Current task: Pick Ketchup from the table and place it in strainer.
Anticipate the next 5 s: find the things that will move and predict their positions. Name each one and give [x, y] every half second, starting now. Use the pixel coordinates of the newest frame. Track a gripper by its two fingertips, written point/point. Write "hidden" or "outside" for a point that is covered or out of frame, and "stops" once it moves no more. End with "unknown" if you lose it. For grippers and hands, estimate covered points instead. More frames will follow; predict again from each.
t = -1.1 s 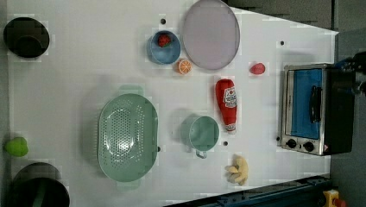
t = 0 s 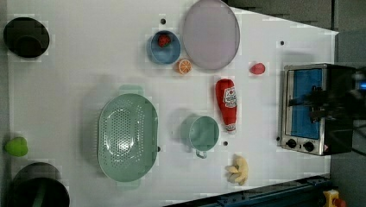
red ketchup bottle: [227, 103] [227, 103] [227, 103] [227, 103] [227, 101] [238, 98] [254, 96] [249, 99] [196, 120] [159, 122] [145, 125]
green oval strainer: [128, 137] [128, 137] [128, 137] [128, 137] [128, 137] [128, 137] [128, 137] [128, 137] [128, 137] [132, 136] [142, 131]
black robot gripper: [289, 103]/[309, 105] [254, 110]/[274, 111] [242, 106]/[262, 108] [222, 114]/[242, 115] [219, 114]/[235, 115] [233, 111]/[246, 112] [253, 109]/[266, 111] [248, 116]/[262, 119] [196, 141]/[209, 143] [151, 141]/[167, 143] [130, 139]/[158, 141]

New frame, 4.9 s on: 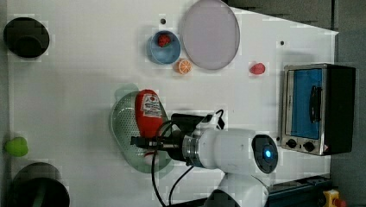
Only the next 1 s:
red ketchup bottle: [149, 122] [137, 130] [137, 129]
black robot gripper: [132, 141]/[158, 143] [142, 133]/[170, 135] [182, 120]/[209, 124]

